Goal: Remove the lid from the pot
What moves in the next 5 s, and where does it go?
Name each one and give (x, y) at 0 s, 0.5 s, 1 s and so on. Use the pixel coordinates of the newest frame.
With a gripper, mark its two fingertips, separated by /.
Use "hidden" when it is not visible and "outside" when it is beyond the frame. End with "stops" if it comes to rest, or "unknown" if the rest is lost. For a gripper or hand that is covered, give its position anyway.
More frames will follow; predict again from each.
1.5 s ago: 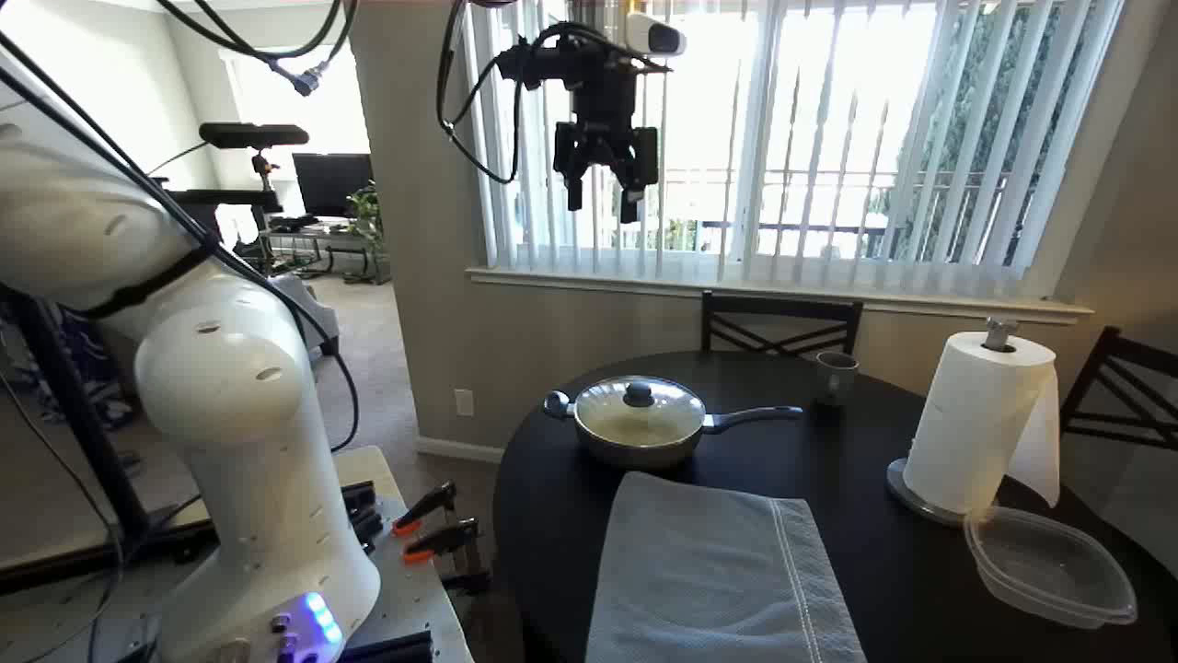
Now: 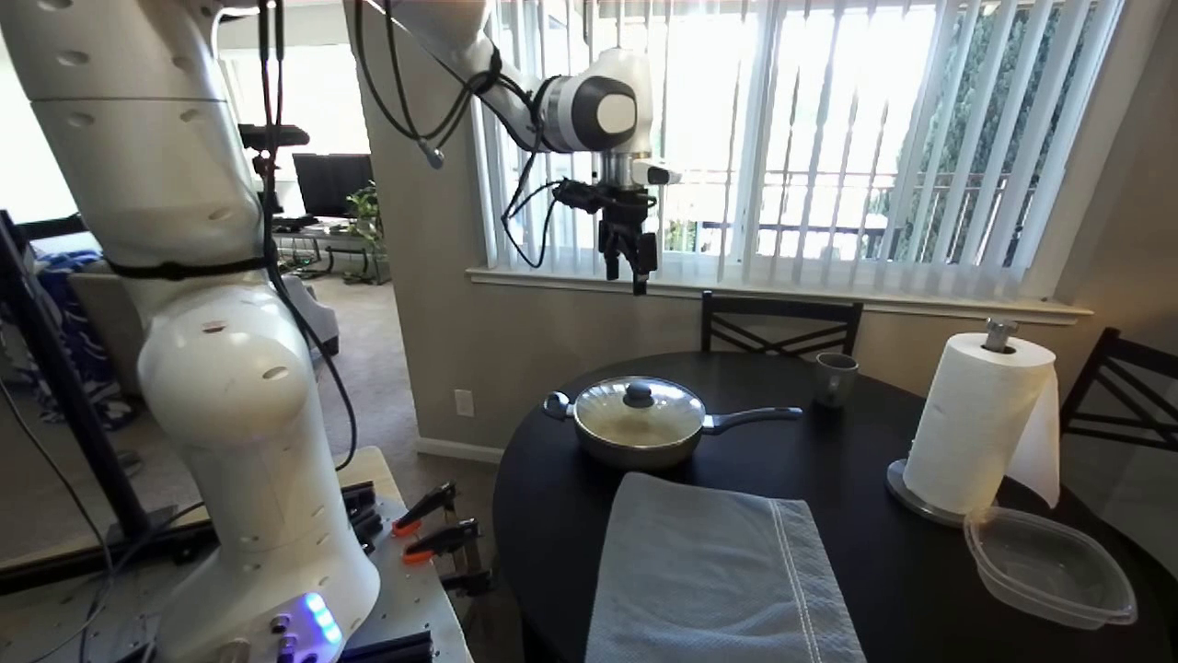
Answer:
gripper: (639, 294)/(615, 281) (643, 307)/(619, 292) (639, 326)/(616, 313) (614, 375)/(593, 362) (629, 393)/(611, 377) (642, 402)/(627, 383) (641, 401)/(626, 382) (641, 401)/(627, 381) (644, 404)/(630, 385) stops

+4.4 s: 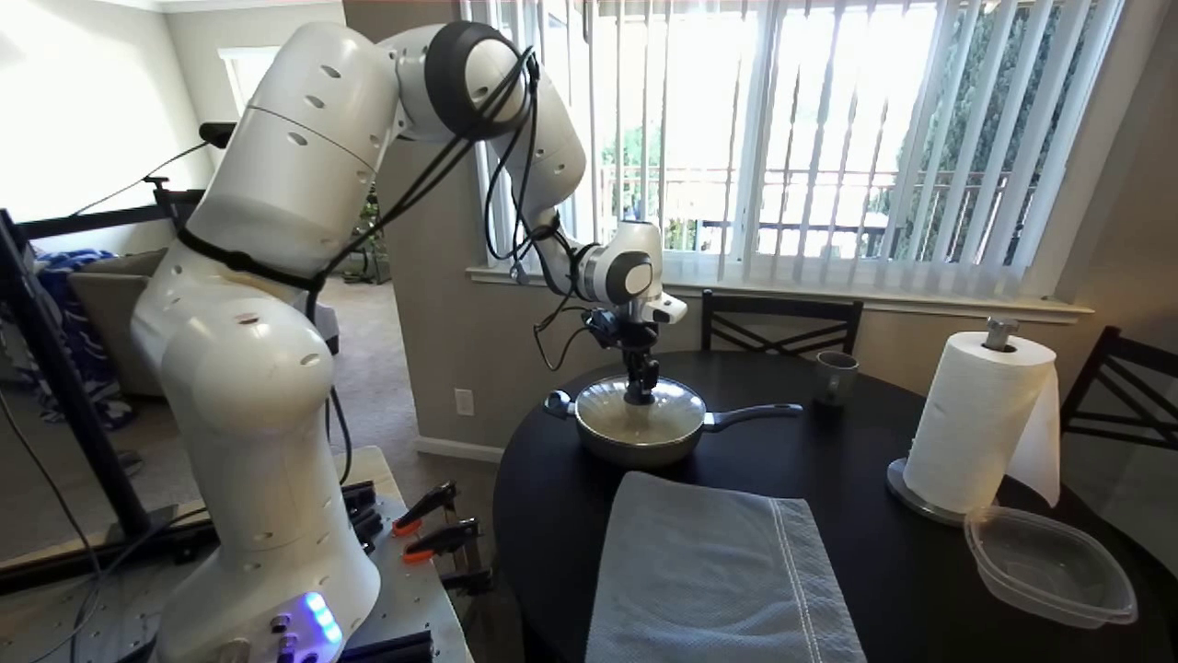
glass lid with black knob: (640, 409) (640, 409) (637, 403) (641, 402) (651, 434) (649, 479) (646, 512) (656, 530) (665, 546) stops
gripper: (644, 403)/(635, 391) (645, 402)/(636, 390) (640, 393)/(631, 381) (645, 389)/(637, 377) (654, 420)/(651, 404) (645, 473)/(653, 450) (641, 502)/(654, 480) (653, 520)/(669, 502) (656, 529)/(676, 514) (656, 515)/(688, 491) (662, 480)/(692, 456)

